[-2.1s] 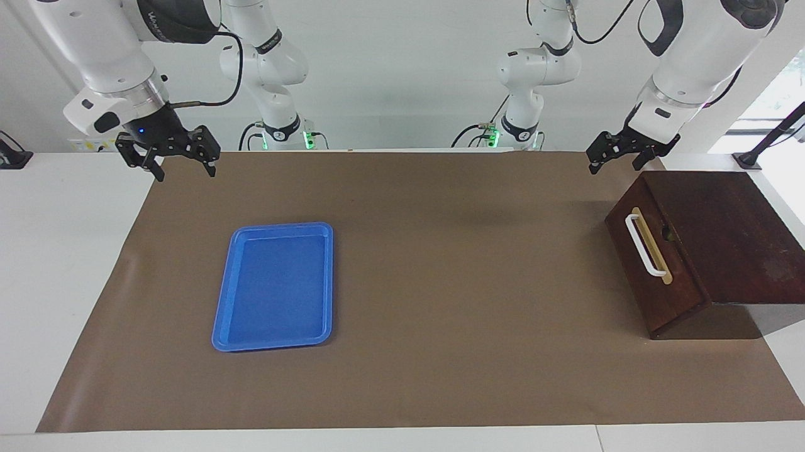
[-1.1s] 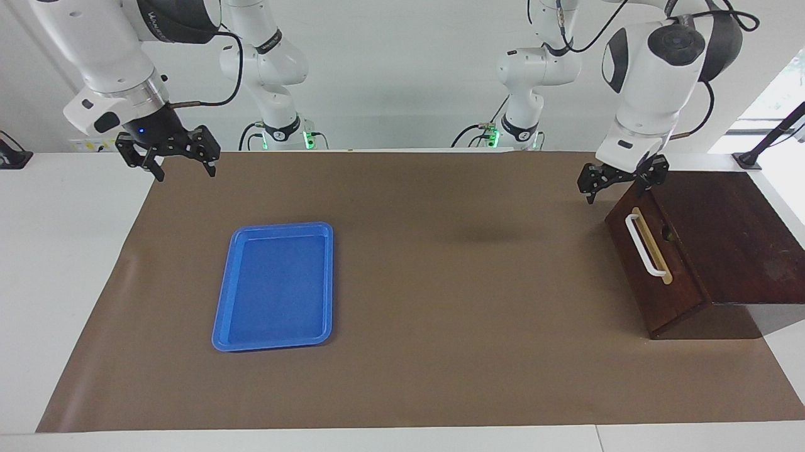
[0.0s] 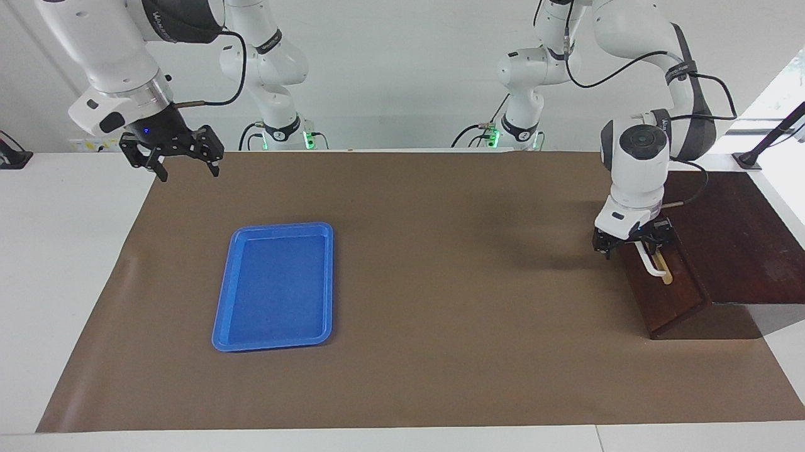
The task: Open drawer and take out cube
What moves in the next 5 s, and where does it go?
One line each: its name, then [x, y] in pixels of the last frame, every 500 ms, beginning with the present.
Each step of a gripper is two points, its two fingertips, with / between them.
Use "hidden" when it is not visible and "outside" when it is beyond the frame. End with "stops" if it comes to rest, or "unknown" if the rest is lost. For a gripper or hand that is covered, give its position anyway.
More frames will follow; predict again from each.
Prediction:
wooden drawer with white handle: [697, 250] [686, 250] [647, 250] [639, 250] stops
yellow cube: hidden hidden [628, 234] [620, 234] [615, 234] [615, 234] [615, 234] [614, 234] [617, 236] [582, 227] [523, 217]
robot's left gripper: [610, 256]/[651, 251] [604, 267]/[644, 261] [554, 271]/[592, 264] [545, 270]/[582, 264] [557, 255]/[595, 244] [638, 240]/[663, 219] [627, 245]/[639, 218] [621, 249]/[631, 223] [625, 247]/[630, 232] [612, 233]/[610, 216] [546, 229]/[537, 211]
robot's right gripper: [166, 178]/[214, 173] [167, 178]/[215, 173] [166, 178]/[214, 173] [167, 178]/[214, 173] [166, 178]/[214, 173] [170, 178]/[217, 173] [177, 178]/[223, 175] [224, 178]/[262, 183] [324, 200]/[349, 219] [366, 203]/[382, 226] [372, 206]/[382, 232]

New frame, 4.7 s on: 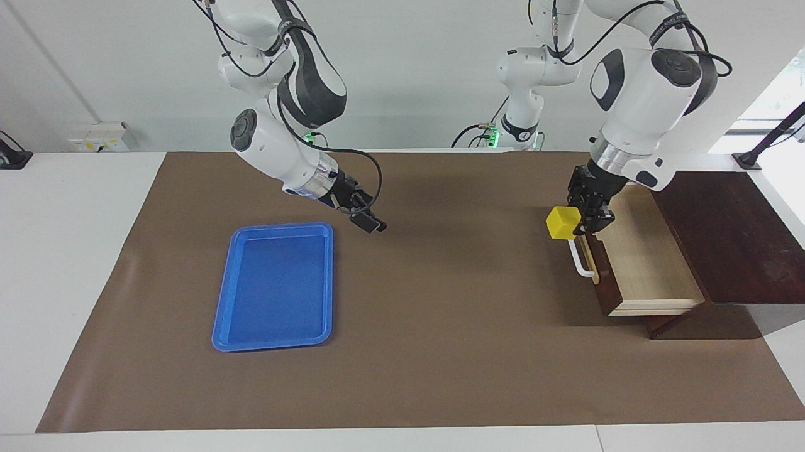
yellow cube: [563, 222] [500, 214] [464, 205] [452, 202] stops
robot's left gripper: [587, 233]/[581, 215] [520, 225]/[511, 207] [478, 214]/[470, 197] [466, 210]/[458, 194] stops
robot's right gripper: [370, 203]/[383, 228] [378, 206]/[389, 232] [413, 223]/[422, 251] [430, 220]/[437, 250] [426, 195]/[434, 223] [435, 195]/[443, 221] [440, 192]/[446, 219] [445, 190]/[451, 216] [446, 189]/[452, 215] [449, 196]/[453, 213] [449, 196]/[453, 213]

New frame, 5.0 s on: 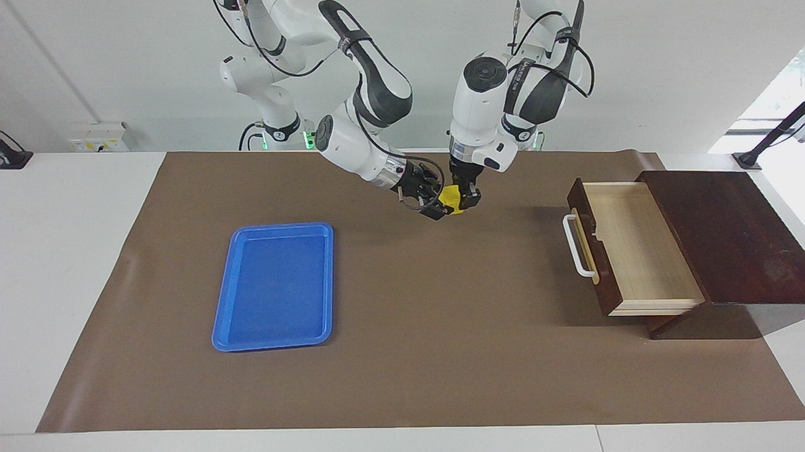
wooden drawer with white handle: [633, 250] [633, 250] [633, 250] [654, 249] [693, 249] stops
yellow cube: [450, 198] [453, 201] [437, 216] [375, 234] [294, 250] [273, 262] [276, 288] [280, 289] stops
robot's left gripper: [463, 208]/[457, 192] [474, 215]/[461, 187] [541, 236]/[529, 206] [587, 257]/[577, 228] [646, 254]/[636, 225] [657, 252]/[647, 223] [635, 232]/[635, 202] [591, 199]/[621, 180] [576, 188]/[612, 178] [574, 189]/[611, 180] [582, 183]/[620, 176]
robot's right gripper: [449, 196]/[453, 213] [451, 195]/[455, 212] [435, 207]/[437, 224] [361, 222]/[362, 241] [290, 238]/[294, 254] [270, 256]/[273, 272] [277, 276]/[274, 294] [282, 277]/[279, 296] [283, 269]/[279, 300] [271, 254]/[278, 282] [222, 210]/[253, 221]

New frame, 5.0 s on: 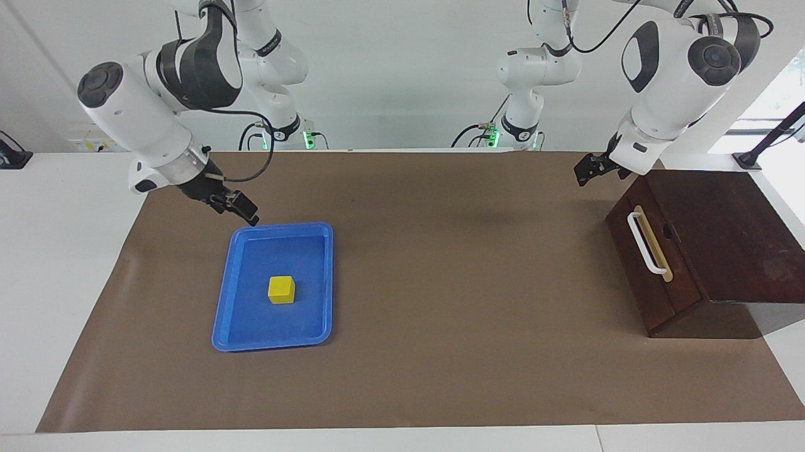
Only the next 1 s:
robot's right gripper: [226, 212]/[255, 224] [197, 191]/[239, 188] [169, 158]/[216, 157]

